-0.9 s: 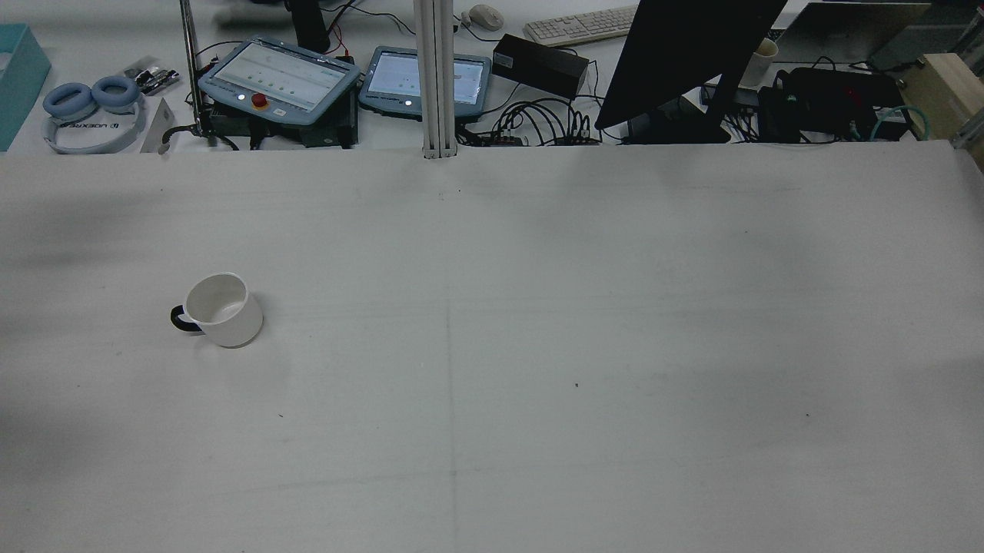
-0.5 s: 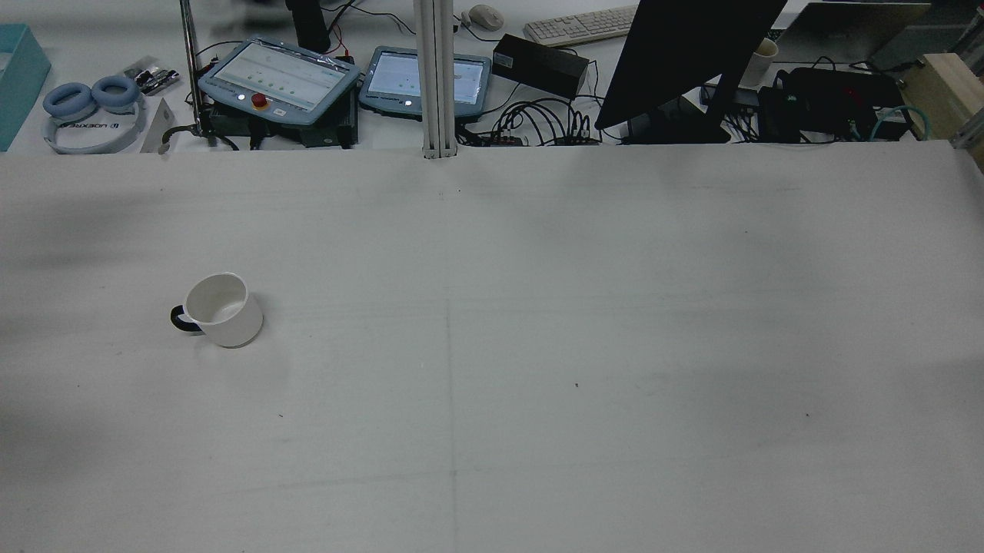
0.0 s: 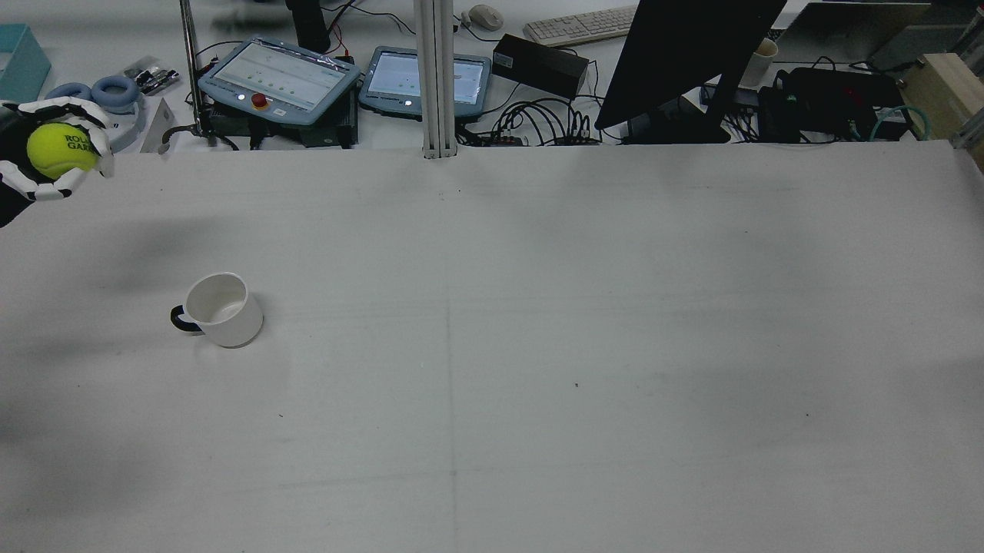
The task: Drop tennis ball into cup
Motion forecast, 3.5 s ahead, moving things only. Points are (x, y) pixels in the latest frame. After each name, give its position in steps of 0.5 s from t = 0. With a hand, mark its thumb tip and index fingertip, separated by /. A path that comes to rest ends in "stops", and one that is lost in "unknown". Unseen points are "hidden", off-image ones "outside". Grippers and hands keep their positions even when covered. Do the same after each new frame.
yellow tennis ball: (63, 151) (145, 219) (178, 248) (186, 251) (186, 252) (194, 266) (214, 303) (221, 310)
robot hand: (81, 172)/(108, 174) (159, 238)/(180, 240) (191, 267)/(217, 265) (204, 263)/(240, 258) (204, 263)/(243, 255) (207, 273)/(242, 257) (204, 283)/(231, 251) (188, 261)/(217, 237)

